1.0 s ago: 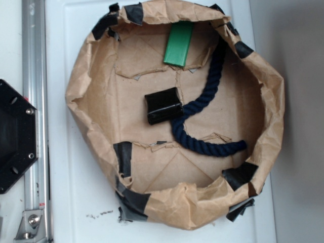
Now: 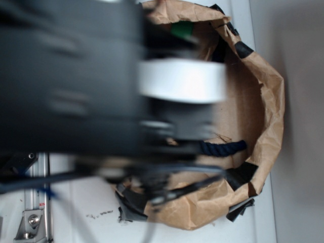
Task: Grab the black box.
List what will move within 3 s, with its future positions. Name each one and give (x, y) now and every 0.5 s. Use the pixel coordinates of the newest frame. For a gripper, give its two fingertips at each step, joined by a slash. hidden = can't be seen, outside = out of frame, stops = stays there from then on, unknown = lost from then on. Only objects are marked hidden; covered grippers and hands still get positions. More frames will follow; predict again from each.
dark blue rope: (206, 107) (206, 107) (206, 107) (206, 107) (211, 109) (223, 112) (222, 111)
robot gripper: (154, 165)/(147, 71) (185, 143)/(172, 65) (191, 139)/(177, 63) (171, 140)/(159, 72) (176, 137)/(173, 80) (187, 134)/(197, 87) (175, 131)/(183, 85)

